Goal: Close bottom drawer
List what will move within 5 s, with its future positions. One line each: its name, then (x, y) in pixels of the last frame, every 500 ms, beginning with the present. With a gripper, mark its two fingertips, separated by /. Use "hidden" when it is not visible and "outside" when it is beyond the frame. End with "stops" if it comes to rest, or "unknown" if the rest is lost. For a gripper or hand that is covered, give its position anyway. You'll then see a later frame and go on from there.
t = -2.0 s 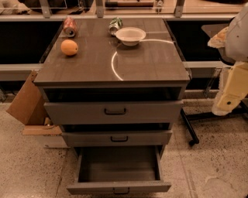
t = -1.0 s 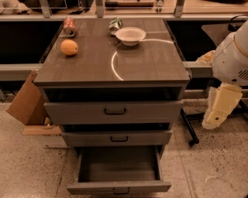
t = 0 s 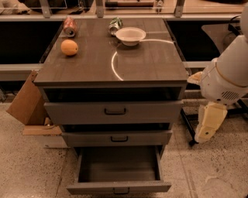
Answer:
robot gripper: (188, 80)/(199, 141) (179, 99)/(191, 155) (176, 106)/(188, 162) (172, 109)/(185, 164) (162, 118)/(177, 171) (154, 131)/(170, 183) (149, 140)/(164, 191) (146, 146)/(162, 196) (142, 152)/(160, 196) (138, 162)/(156, 196) (135, 169)/(154, 196)

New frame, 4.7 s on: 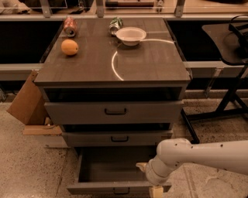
robot gripper: (136, 165)/(155, 196) (135, 170)/(153, 196) (131, 175)/(150, 196) (133, 185)/(146, 196) (136, 194)/(143, 196) (139, 196)/(141, 196) (139, 196)/(141, 196) (140, 196)/(142, 196) (140, 192)/(142, 195) (140, 189)/(142, 192) (140, 188)/(142, 191)

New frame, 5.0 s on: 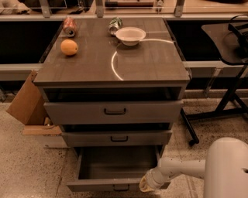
grey drawer with black handle: (119, 167) (119, 167) (119, 167) (119, 163) (119, 159) (119, 155) (119, 152) (119, 152) (119, 150) (119, 148) (119, 147)
robot gripper: (140, 188)/(142, 191) (141, 189)/(144, 192) (143, 190)/(145, 193) (143, 187)/(145, 190) (143, 184)/(145, 188) (143, 177)/(145, 181) (143, 172)/(145, 176) (144, 169)/(145, 173) (145, 165)/(146, 169) (146, 162)/(148, 165) (147, 158)/(148, 161)

